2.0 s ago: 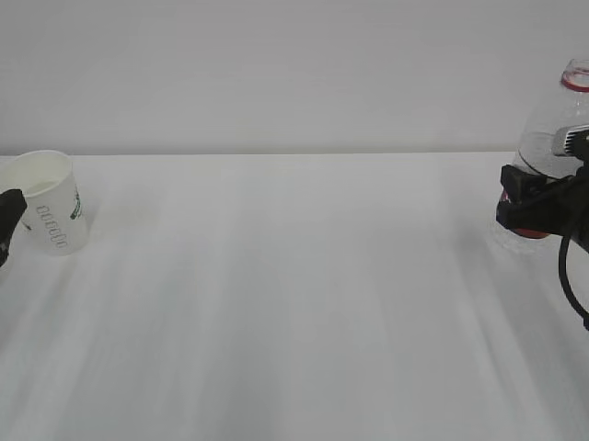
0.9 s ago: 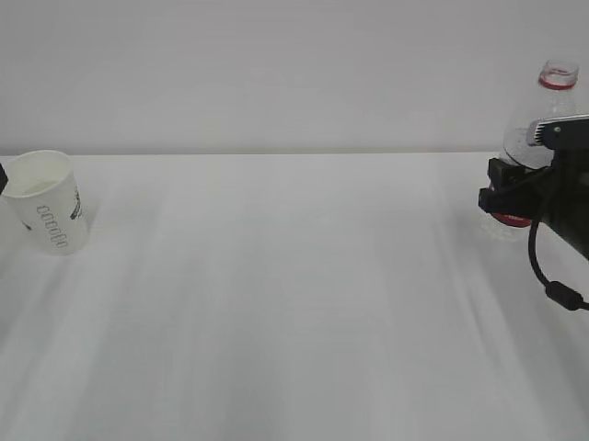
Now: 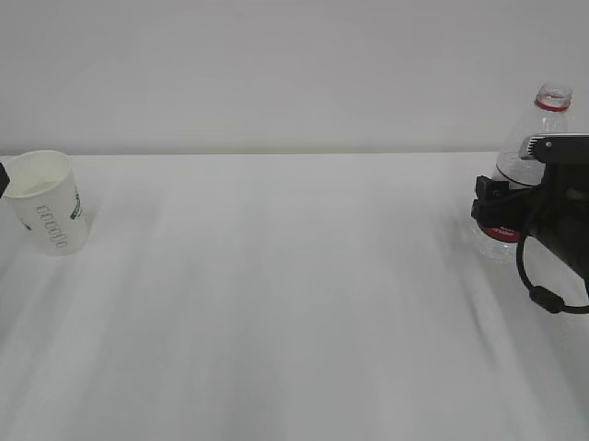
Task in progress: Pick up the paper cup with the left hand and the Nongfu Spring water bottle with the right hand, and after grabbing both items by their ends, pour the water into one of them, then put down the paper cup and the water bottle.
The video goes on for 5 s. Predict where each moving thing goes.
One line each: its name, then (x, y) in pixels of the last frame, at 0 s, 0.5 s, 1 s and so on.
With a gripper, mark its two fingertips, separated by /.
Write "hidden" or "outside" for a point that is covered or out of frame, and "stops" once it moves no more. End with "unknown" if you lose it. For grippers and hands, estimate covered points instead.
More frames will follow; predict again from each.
robot's right gripper: (482, 190)/(537, 188) (484, 183)/(541, 181) (493, 156)/(551, 153) (500, 140)/(559, 135) (514, 111)/(576, 105) (523, 103)/(586, 97) (536, 97)/outside (556, 90)/outside (576, 92)/outside outside outside

